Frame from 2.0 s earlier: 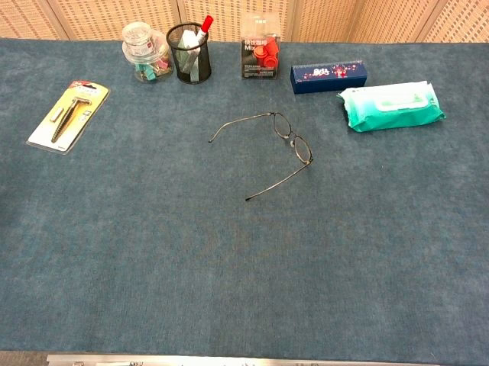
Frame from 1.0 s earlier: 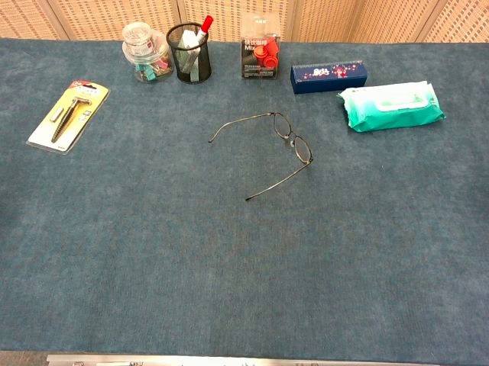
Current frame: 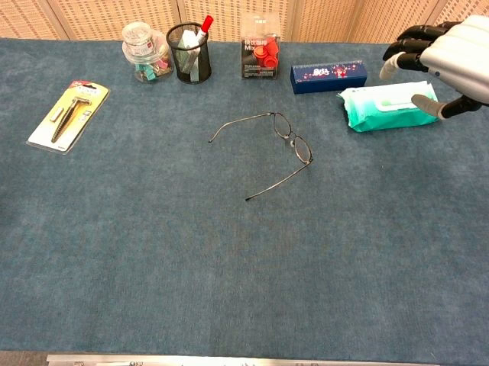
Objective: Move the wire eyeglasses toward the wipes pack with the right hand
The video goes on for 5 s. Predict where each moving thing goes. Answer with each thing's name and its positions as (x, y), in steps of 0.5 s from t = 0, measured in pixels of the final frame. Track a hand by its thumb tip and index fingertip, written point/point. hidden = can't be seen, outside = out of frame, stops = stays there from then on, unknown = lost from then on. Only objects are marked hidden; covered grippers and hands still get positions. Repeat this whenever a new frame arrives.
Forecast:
wire eyeglasses: (270, 150) (270, 150) (270, 150) (270, 150) (270, 150) (270, 150) (305, 127) stops
right robot hand: (414, 99)/(383, 76) (381, 96)/(347, 95) (358, 117)/(328, 117) (339, 131)/(311, 130) (324, 142)/(298, 141) (323, 146)/(299, 145) (344, 144)/(321, 143) (353, 135)/(329, 133) (356, 109)/(323, 106) (327, 124)/(291, 101) (316, 132)/(278, 101)

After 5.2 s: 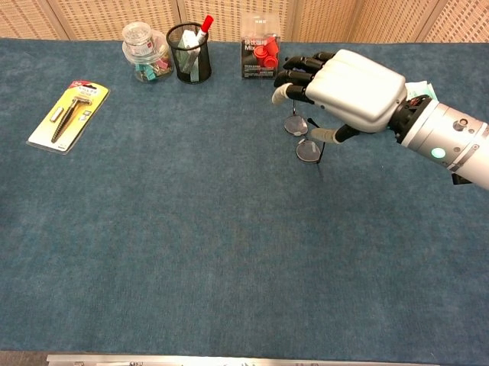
right robot hand: (313, 133)/(275, 101) (314, 124)/(278, 93) (311, 122)/(278, 92) (310, 123)/(278, 95) (307, 127)/(275, 98) (300, 130)/(266, 99) (308, 105)/(273, 71) (325, 87)/(293, 51) (348, 95)/(317, 60) (360, 117)/(330, 87) (373, 134)/(344, 111)

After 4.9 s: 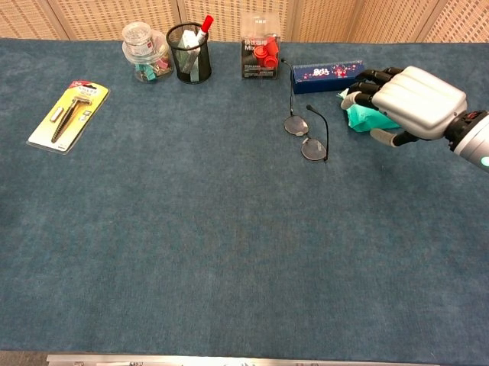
wire eyeglasses: (306, 124) (306, 124) (306, 124) (306, 125) (311, 128) (316, 133) stops
right robot hand: (373, 133)/(344, 107) (372, 140)/(345, 126) (363, 151)/(338, 141) (353, 160)/(328, 151) (343, 168)/(317, 161) (335, 173)/(308, 164) (326, 164)/(294, 153) (291, 142)/(255, 127) (279, 118)/(242, 91) (289, 110)/(255, 80) (303, 116)/(270, 89)

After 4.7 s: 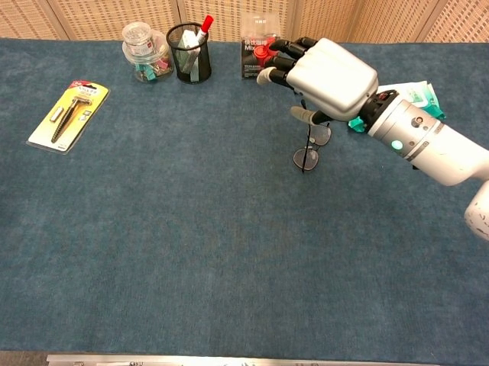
wire eyeglasses: (316, 133) (320, 134) (323, 136) (324, 136) (325, 136) (324, 136) (321, 136) stops
right robot hand: (293, 111)/(260, 82) (309, 119)/(277, 94) (310, 127)/(280, 103) (311, 131)/(282, 107) (312, 134)/(283, 111) (309, 135)/(281, 112) (303, 133)/(276, 109) (301, 118)/(273, 88) (328, 80)/(302, 41) (360, 47)/(340, 3) (358, 43)/(341, 2)

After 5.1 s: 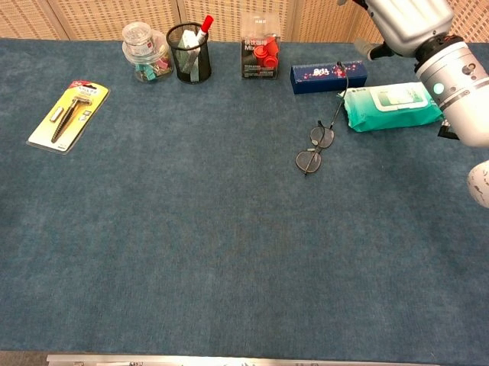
wire eyeglasses: (319, 136) (319, 136) (319, 137) (317, 141) (316, 145) stops
right robot hand: (357, 43)/(340, 2) (348, 61)/(332, 20) (345, 75)/(328, 24) (336, 91)/(315, 43) (327, 110)/(303, 64) (325, 129)/(300, 86) (325, 137)/(300, 96) (323, 133)/(298, 91) (333, 110)/(306, 58) (429, 84)/(413, 14) outside

